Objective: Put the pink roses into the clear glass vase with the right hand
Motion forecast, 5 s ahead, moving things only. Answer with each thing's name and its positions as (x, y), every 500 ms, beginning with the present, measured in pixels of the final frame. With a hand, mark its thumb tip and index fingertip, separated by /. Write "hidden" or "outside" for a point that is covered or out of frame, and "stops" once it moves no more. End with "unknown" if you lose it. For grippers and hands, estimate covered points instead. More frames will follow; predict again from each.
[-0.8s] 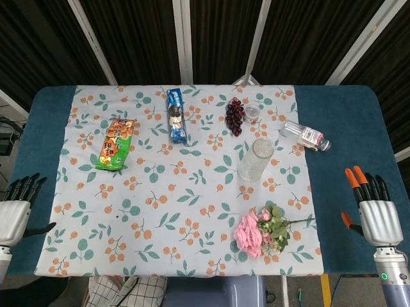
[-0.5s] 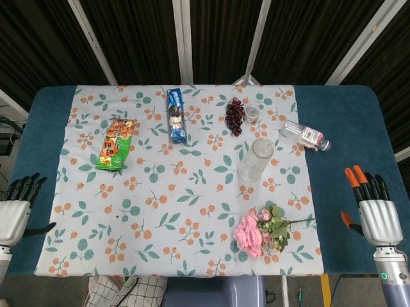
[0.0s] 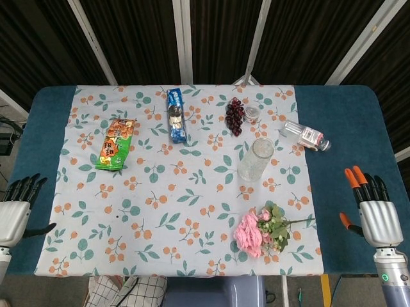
pink rose bouquet: (263, 230) (263, 230) (263, 230) (262, 231) (259, 234) (269, 218) (316, 157) (352, 109) (328, 94) (308, 87) (296, 87)
right robot hand: (341, 214)/(347, 169) (320, 236)/(315, 190) (299, 244)/(289, 200) (279, 250)/(265, 207) (269, 249)/(258, 213) (276, 231)/(274, 205) (311, 168)/(322, 155) (332, 118)/(349, 112) (309, 101)/(325, 97) (290, 94)/(306, 90) (279, 94)/(295, 90)

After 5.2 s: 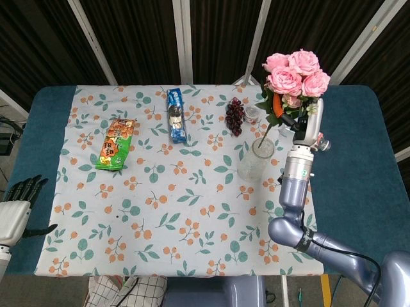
pink rose bouquet: (293, 88) (294, 101) (275, 124) (272, 131) (272, 133) (267, 134) (272, 132) (274, 136) (269, 143) (268, 146) (268, 146)
right robot hand: (276, 95)/(291, 91) (279, 107)/(293, 104) (263, 133)/(277, 126) (261, 141)/(275, 132) (261, 148)/(279, 127) (258, 154)/(284, 108) (262, 147)/(291, 100) (264, 154)/(291, 106) (265, 166)/(287, 117) (279, 181)/(294, 134) (297, 195)/(308, 151)

